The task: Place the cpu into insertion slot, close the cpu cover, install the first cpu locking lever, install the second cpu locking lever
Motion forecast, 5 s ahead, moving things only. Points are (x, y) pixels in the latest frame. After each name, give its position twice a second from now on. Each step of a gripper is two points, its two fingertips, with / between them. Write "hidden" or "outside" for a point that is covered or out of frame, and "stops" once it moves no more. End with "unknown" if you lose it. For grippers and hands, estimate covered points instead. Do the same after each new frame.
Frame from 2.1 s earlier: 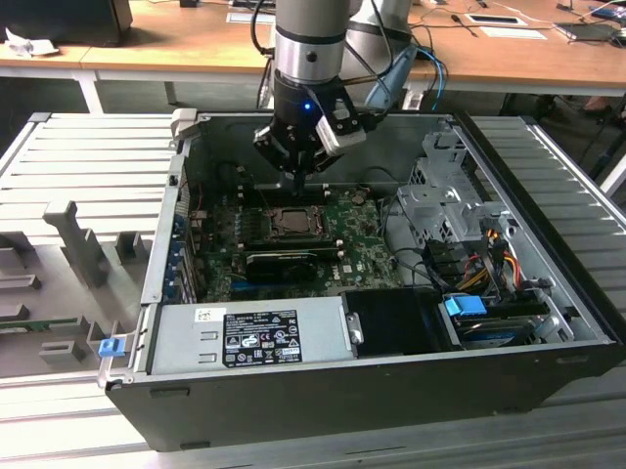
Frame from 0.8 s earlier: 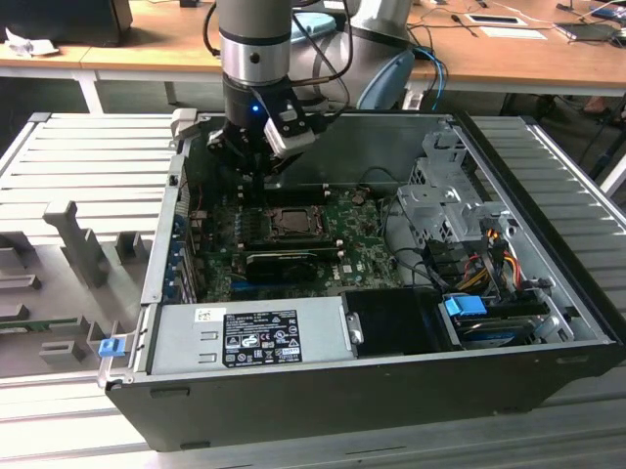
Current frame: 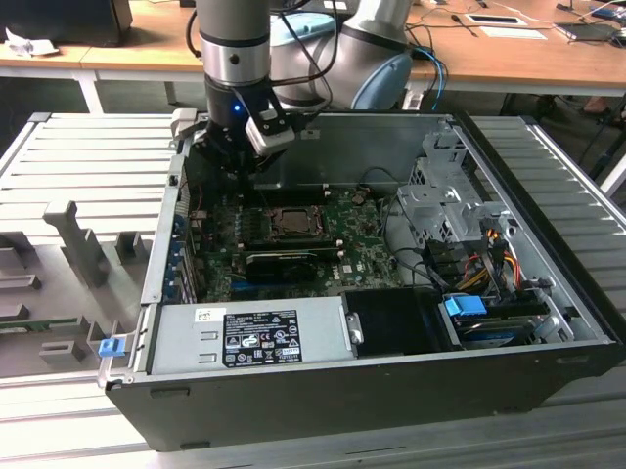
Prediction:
first metal CPU locking lever: (263, 196) (263, 196) (266, 195) (274, 195) (288, 198) (291, 198) stops
gripper: (244, 206)/(243, 206) (243, 199)/(243, 199) (248, 198)/(247, 198) (267, 196)/(267, 196) (282, 195)/(282, 195) (285, 193)/(285, 193) (290, 195)/(290, 196) (290, 199)/(290, 199) (292, 202)/(292, 202) (296, 204)/(296, 204) (299, 206)/(298, 206)

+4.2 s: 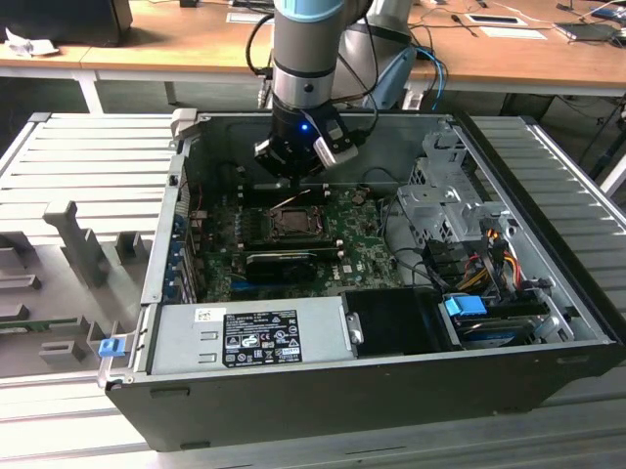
gripper: (294, 203)/(294, 203) (297, 205)/(297, 205) (299, 206)/(299, 206) (303, 208)/(303, 208) (305, 212)/(305, 212) stops

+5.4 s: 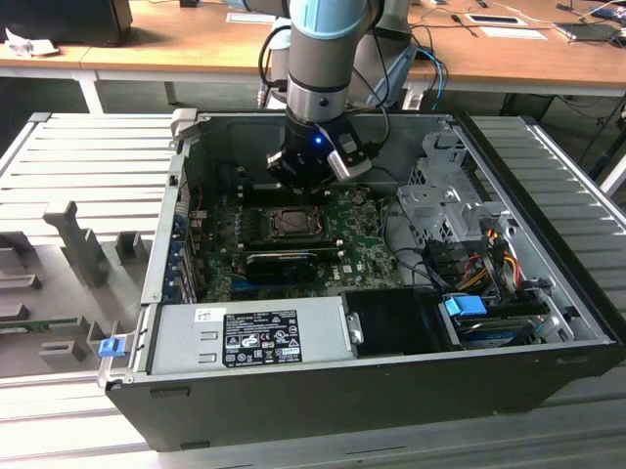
gripper: (307, 213)/(306, 213) (307, 215)/(307, 215) (307, 215)/(307, 215) (308, 204)/(307, 204) (309, 207)/(308, 207) (310, 214)/(309, 214) (311, 223)/(311, 223) (313, 231)/(312, 231) (313, 240)/(312, 240) (291, 246)/(291, 246) (286, 247)/(286, 247)

